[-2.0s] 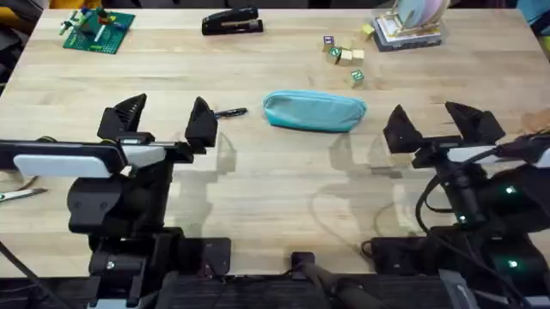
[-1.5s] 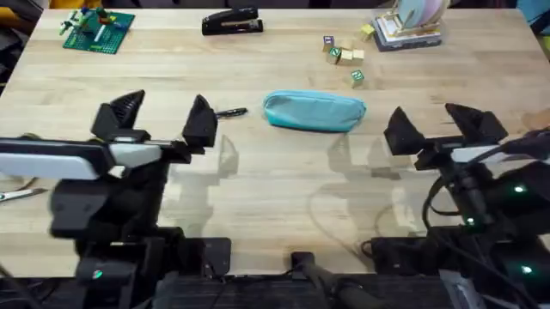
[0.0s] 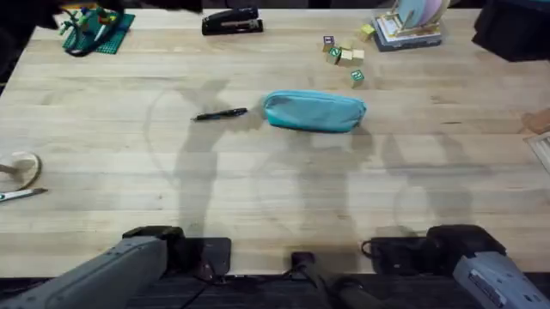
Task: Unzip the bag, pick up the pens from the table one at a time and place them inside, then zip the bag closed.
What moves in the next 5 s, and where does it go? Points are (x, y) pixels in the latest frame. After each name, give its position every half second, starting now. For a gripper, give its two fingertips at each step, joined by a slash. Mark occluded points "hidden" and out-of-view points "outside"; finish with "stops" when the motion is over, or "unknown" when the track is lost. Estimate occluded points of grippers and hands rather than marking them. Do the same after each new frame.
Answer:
robot's left gripper: outside (246, 35)/(272, 65) (275, 61)/(284, 99) (276, 79)/(283, 111) (276, 81)/(283, 112) (280, 81)/(286, 112) (284, 96)/(284, 96) stops
robot's right gripper: (488, 8)/outside (488, 8)/outside (488, 8)/outside (488, 8)/outside (488, 8)/outside (488, 8)/outside (488, 8)/outside (482, 18)/outside (421, 83)/(476, 73) (387, 96)/(425, 83) (390, 99)/(427, 88)

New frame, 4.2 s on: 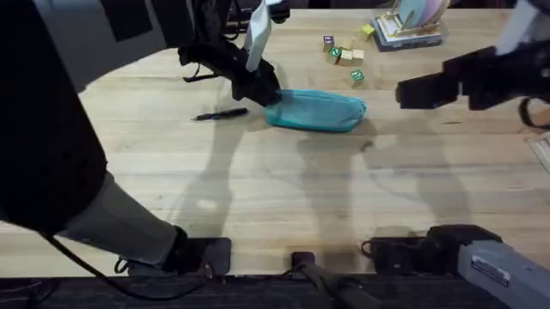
teal zippered pencil bag: (315, 111) (315, 111) (315, 111) (315, 111) (314, 111) (314, 111) (314, 111) (321, 106) (310, 101) (300, 96) (292, 92)
robot's left gripper: (284, 95)/(284, 96) (284, 96)/(284, 96) (284, 96)/(284, 96) (284, 96)/(284, 96) (284, 96)/(284, 96) (284, 96)/(284, 96) (284, 96)/(284, 96) (286, 96)/(286, 97) (287, 97)/(287, 97) (271, 96)/(271, 96) (269, 95)/(269, 96)
robot's right gripper: (399, 91)/(444, 77) (390, 96)/(427, 85) (389, 96)/(425, 85) (379, 103)/(408, 88) (363, 111)/(382, 92) (356, 115)/(367, 103) (360, 107)/(360, 107) (370, 97)/(370, 97) (374, 99)/(374, 99) (309, 68)/(309, 68) (288, 72)/(288, 72)

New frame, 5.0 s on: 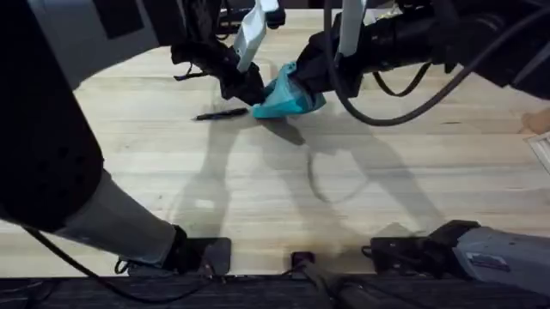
teal zippered pencil bag: (292, 92) (312, 115) (315, 119) stops
robot's left gripper: (269, 95)/(269, 96) (284, 98)/(284, 98) stops
robot's right gripper: (288, 72)/(288, 72) (331, 53)/(359, 11) (387, 72)/(428, 28) (404, 104)/(448, 63) (406, 127)/(450, 101) (404, 148)/(444, 114) (416, 127)/(461, 96) (403, 129)/(441, 102) (386, 127)/(412, 94) (377, 122)/(400, 90) (364, 130)/(383, 103)

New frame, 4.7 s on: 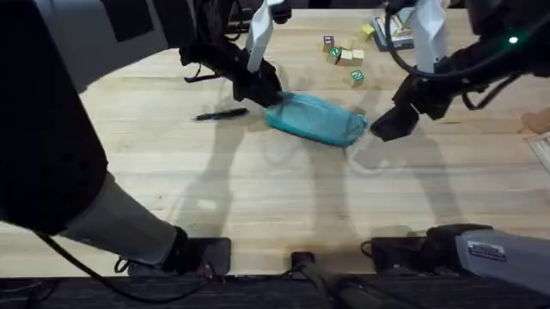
robot's left gripper: (285, 97)/(285, 97) (285, 97)/(285, 97) (285, 96)/(285, 96) (285, 96)/(285, 96) (285, 96)/(286, 96) (281, 95)/(281, 95) (280, 95)/(280, 95) (281, 95)/(281, 95) (281, 94)/(282, 96) (280, 78)/(287, 110) (255, 63)/(266, 97)
robot's right gripper: (371, 126)/(392, 97) (359, 131)/(373, 108) (361, 122)/(366, 113) (363, 118)/(363, 118) (366, 105)/(366, 105) (313, 79)/(313, 79) (268, 82)/(268, 81) (289, 86)/(308, 52) (338, 104)/(359, 61) (353, 107)/(377, 63) (359, 106)/(385, 64)

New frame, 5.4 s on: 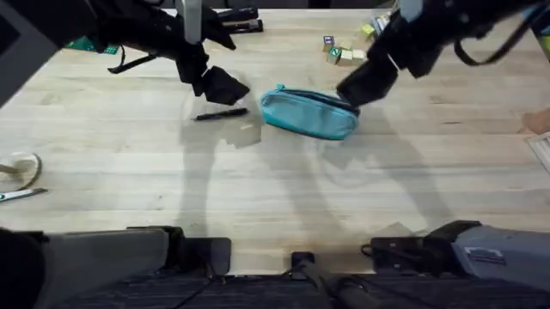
robot's left gripper: (237, 48)/(251, 85) (236, 46)/(251, 84) (236, 49)/(251, 87) (236, 49)/(251, 87) (236, 49)/(251, 87) (236, 49)/(251, 87) (236, 49)/(251, 87) (236, 49)/(251, 87) (236, 48)/(251, 86) (231, 51)/(246, 89) (215, 67)/(232, 100)
robot's right gripper: (338, 89)/(366, 53) (323, 87)/(347, 52) (332, 62)/(332, 62) (323, 84)/(323, 84) (312, 101)/(312, 100) (310, 93)/(310, 92) (317, 120)/(317, 120) (309, 137)/(320, 115) (318, 128)/(332, 96) (356, 120)/(378, 67) (368, 120)/(394, 60)

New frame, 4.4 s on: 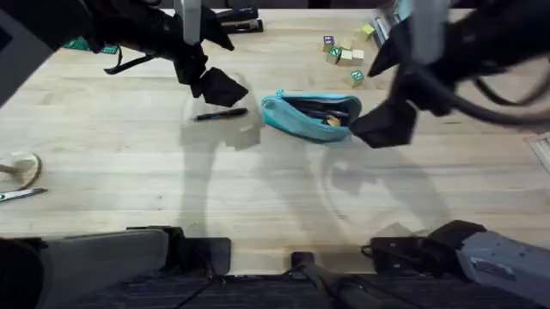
black pen: (220, 114) (220, 114) (220, 114) (220, 114) (220, 114) (220, 114) (220, 114) (225, 98) (229, 81) (281, 74) (345, 94)
robot's left gripper: (234, 49)/(250, 87) (214, 59)/(231, 95) (216, 84)/(232, 114) (220, 95)/(236, 123) (222, 101)/(238, 127) (222, 101)/(238, 127) (221, 103)/(235, 124) (227, 112)/(227, 112) (232, 97)/(232, 97) (282, 65)/(282, 65) (349, 92)/(349, 92)
robot's right gripper: (348, 121)/(367, 73) (369, 119)/(395, 60) (366, 120)/(391, 61) (366, 120)/(391, 62) (366, 120)/(391, 62) (366, 120)/(391, 62) (366, 120)/(391, 62) (366, 120)/(391, 62) (366, 120)/(391, 62) (382, 130)/(412, 68) (414, 140)/(455, 65)

